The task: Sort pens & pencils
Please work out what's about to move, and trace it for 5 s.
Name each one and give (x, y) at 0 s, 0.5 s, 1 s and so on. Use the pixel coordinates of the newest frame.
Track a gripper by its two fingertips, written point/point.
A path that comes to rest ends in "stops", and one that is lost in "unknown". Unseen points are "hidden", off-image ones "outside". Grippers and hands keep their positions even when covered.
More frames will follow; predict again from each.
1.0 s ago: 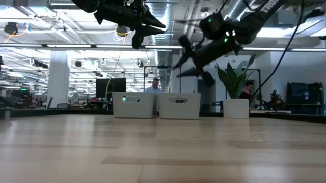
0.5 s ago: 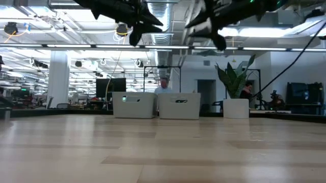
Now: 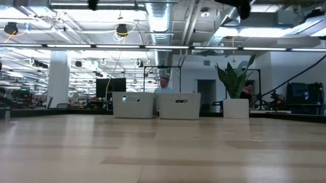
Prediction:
robot's left gripper: outside (96, 9)/(97, 6) (92, 31)/(92, 29) (86, 40)/(87, 37) (89, 51)/(89, 49) (90, 55)/(90, 53) stops
robot's right gripper: outside/(213, 2) (232, 0)/(232, 7) (237, 18)/(236, 24) (246, 25)/(245, 31) (247, 33)/(246, 39) (246, 40)/(245, 46) (247, 62)/(246, 67) stops

